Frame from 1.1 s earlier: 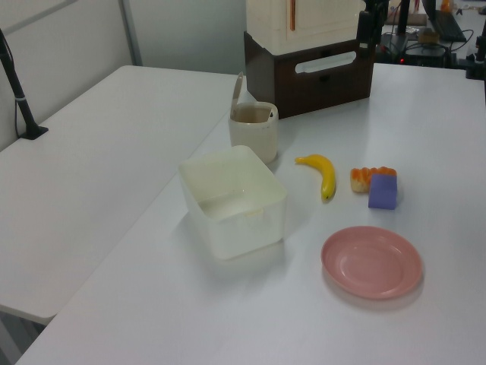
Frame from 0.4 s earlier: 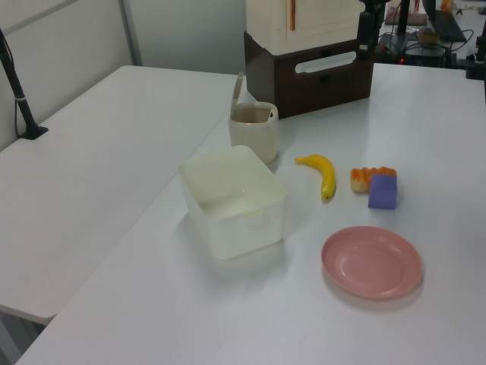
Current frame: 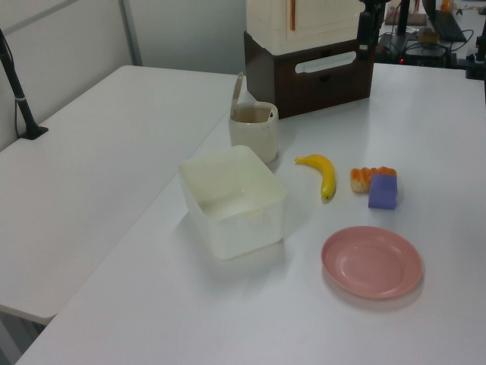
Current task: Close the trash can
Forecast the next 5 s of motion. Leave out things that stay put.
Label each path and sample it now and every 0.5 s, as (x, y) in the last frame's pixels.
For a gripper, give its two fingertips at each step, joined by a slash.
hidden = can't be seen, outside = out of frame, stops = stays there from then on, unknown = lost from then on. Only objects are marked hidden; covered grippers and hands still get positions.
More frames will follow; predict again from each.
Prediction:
gripper: (372, 46)/(362, 59) (371, 47)/(362, 60) (372, 51)/(364, 64) (373, 51)/(364, 65) (373, 51)/(364, 64) (351, 56)/(345, 66) (294, 75)/(293, 75) (262, 59)/(261, 59) (242, 65)/(242, 65) (235, 63)/(235, 63) (236, 74)/(236, 74)

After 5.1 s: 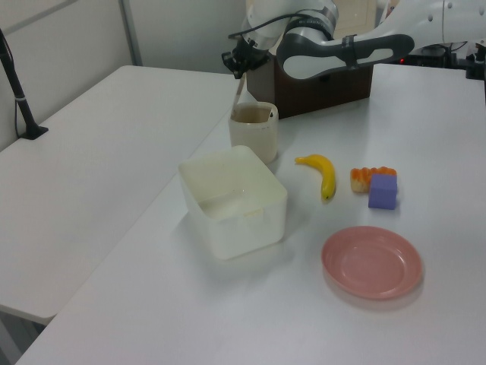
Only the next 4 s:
gripper: (237, 75)/(237, 75) (252, 92)/(252, 92) (264, 112)/(264, 112) (269, 111)/(268, 111) (276, 60)/(276, 60) (340, 54)/(340, 54) (364, 50)/(358, 54) (371, 38)/(358, 49) (374, 35)/(361, 48)

